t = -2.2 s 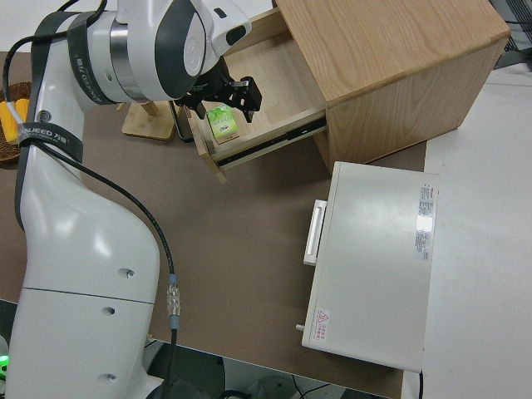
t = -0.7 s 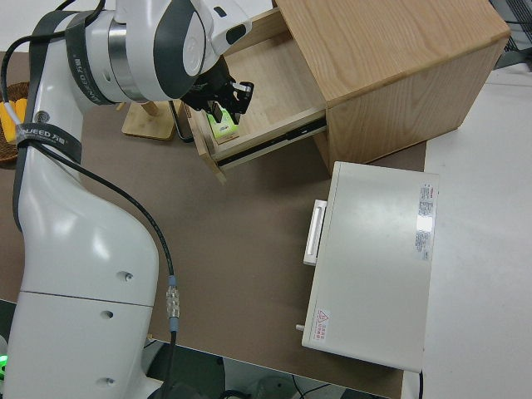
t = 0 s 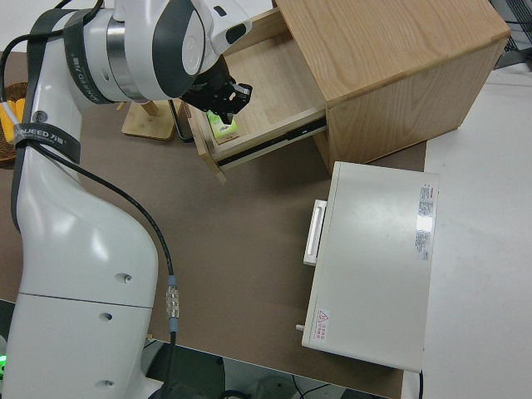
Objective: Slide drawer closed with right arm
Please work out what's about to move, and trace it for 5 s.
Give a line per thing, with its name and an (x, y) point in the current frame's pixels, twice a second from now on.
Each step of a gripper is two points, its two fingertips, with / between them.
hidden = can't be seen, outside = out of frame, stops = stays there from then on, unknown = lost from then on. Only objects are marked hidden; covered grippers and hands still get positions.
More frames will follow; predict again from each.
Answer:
black robot gripper: (225, 124)/(229, 124) (220, 122)/(225, 122) (189, 122)/(193, 123) (156, 122)/(160, 123) (142, 128)/(147, 128) (130, 135)/(135, 132) (118, 141)/(124, 137) (125, 145)/(131, 141) (132, 148)/(138, 145) (150, 143)/(155, 139) (167, 138)/(173, 134)

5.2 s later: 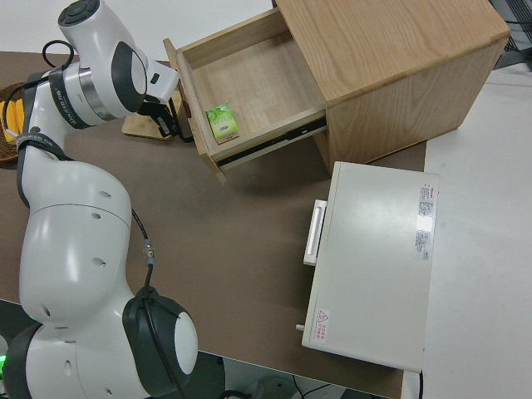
wooden drawer with black handle: (248, 95) (267, 86) (288, 78) (310, 69) (325, 62) (333, 59) (340, 56) (347, 53) (352, 51) stops
small green box: (222, 122) (242, 114) (264, 105) (287, 96) (303, 89) (310, 86) hidden hidden hidden hidden hidden
black robot gripper: (175, 136)/(180, 132) (198, 127)/(203, 124) (222, 120)/(227, 117) (245, 113)/(250, 110) (262, 108)/(267, 105) (270, 105)/(275, 102) (277, 104)/(282, 101) (285, 103)/(290, 99) (291, 102)/(296, 98) (284, 104)/(290, 100) (266, 107)/(272, 103)

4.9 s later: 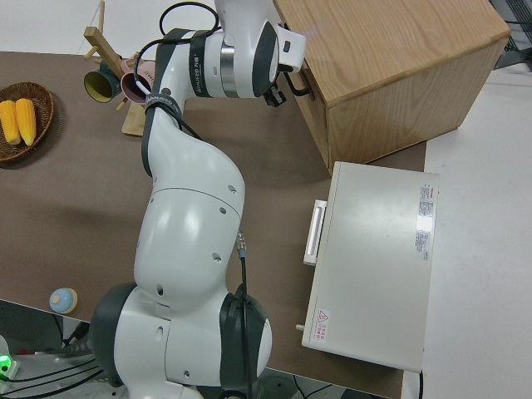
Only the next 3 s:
black robot gripper: (278, 106)/(285, 101) (232, 111)/(237, 108) (222, 117)/(226, 115) (230, 122)/(234, 122) (226, 123)/(237, 124) (220, 122)/(238, 124) (217, 122)/(239, 125)

